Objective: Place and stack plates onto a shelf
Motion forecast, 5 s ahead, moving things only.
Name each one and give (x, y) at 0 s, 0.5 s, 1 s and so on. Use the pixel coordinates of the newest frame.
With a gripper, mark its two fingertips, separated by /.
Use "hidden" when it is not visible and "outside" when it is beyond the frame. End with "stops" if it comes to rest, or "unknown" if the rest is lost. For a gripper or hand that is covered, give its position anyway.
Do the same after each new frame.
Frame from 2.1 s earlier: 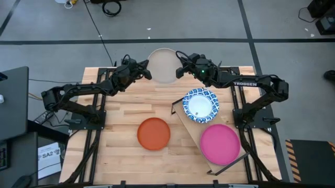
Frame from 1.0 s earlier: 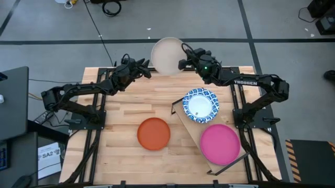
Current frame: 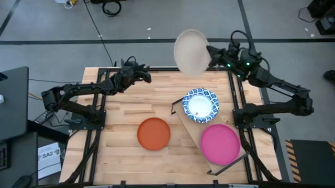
beige plate: (192, 53) (200, 82) (208, 111) (216, 137) (222, 154) (221, 148) (221, 145) (222, 145) (223, 146) (222, 145) (221, 144)
robot's right gripper: (207, 46)/(207, 46) (205, 77)/(205, 77) (208, 103)/(208, 103) (214, 124)/(214, 124) (221, 138)/(221, 137) (225, 130)/(225, 129) (222, 125)/(223, 125) (222, 125)/(222, 124) (223, 126)/(223, 125) (223, 127)/(224, 124) (225, 126)/(225, 122)

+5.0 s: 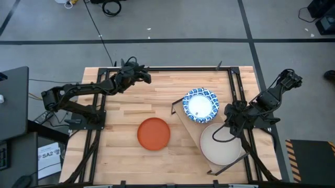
robot's left gripper: (145, 65)/(149, 67) (149, 69)/(152, 71) (155, 83)/(158, 87) (147, 104)/(149, 108) (143, 116)/(146, 119) (139, 122)/(142, 126) (139, 126)/(142, 130) (140, 128)/(141, 129) (141, 126)/(141, 126) (142, 118)/(142, 118) (142, 116)/(142, 116)
robot's right gripper: (225, 126)/(225, 122) (225, 127)/(226, 123) (225, 127)/(226, 123) (225, 127)/(226, 123) (225, 127)/(226, 123) (225, 127)/(226, 123) (225, 127)/(225, 123) (225, 127)/(225, 123) (224, 127)/(225, 123) (219, 132)/(219, 128) (216, 129)/(216, 125)

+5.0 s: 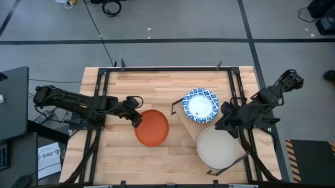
orange plate: (152, 128) (152, 124) (150, 103) (148, 82) (147, 69) (148, 70) (149, 70) (150, 70) (156, 68) (167, 64) (179, 67)
robot's left gripper: (142, 116)/(142, 116) (142, 113)/(142, 113) (135, 86)/(135, 87) (131, 69)/(132, 69) (130, 67)/(130, 67) (131, 68)/(131, 68) (131, 68)/(132, 68) (133, 69)/(133, 69) (133, 69)/(137, 70) (136, 71)/(141, 73) (136, 71)/(141, 74)
robot's right gripper: (216, 129)/(216, 125) (204, 117)/(203, 113) (199, 82)/(201, 78) (187, 72)/(190, 69) (169, 70)/(172, 66) (164, 67)/(167, 64) (165, 65)/(166, 64) (167, 63)/(167, 63) (170, 60)/(170, 60) (183, 48)/(183, 48) (198, 54)/(198, 54)

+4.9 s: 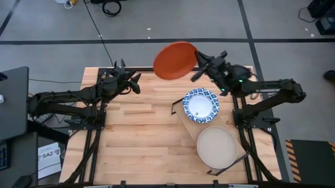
orange plate: (176, 61) (193, 92) (206, 137) (215, 152) (217, 150) (220, 147) (222, 145) stops
robot's right gripper: (195, 51)/(196, 51) (206, 72)/(206, 72) (207, 122)/(207, 122) (215, 134)/(215, 134) (217, 130)/(217, 130) (223, 127)/(223, 127) (224, 127)/(224, 127) (223, 127)/(224, 126) (223, 128)/(224, 125) (223, 130)/(224, 125) (224, 123)/(224, 118)

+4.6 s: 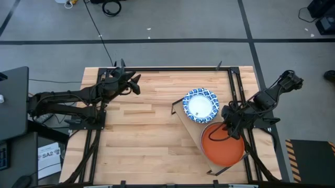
robot's left gripper: (136, 72)/(141, 75) (136, 72)/(141, 75) (146, 83)/(148, 87) (134, 97)/(134, 97) (126, 98)/(126, 98) (125, 96)/(125, 96) (128, 96)/(128, 96) stops
robot's right gripper: (223, 130)/(224, 125) (223, 121)/(223, 116) (210, 114)/(210, 109) (209, 106)/(209, 100) (221, 97)/(220, 91) (224, 96)/(223, 90) (223, 101)/(222, 96) (227, 104)/(225, 99) (220, 106)/(219, 100) (215, 104)/(215, 99) (212, 105)/(212, 100)

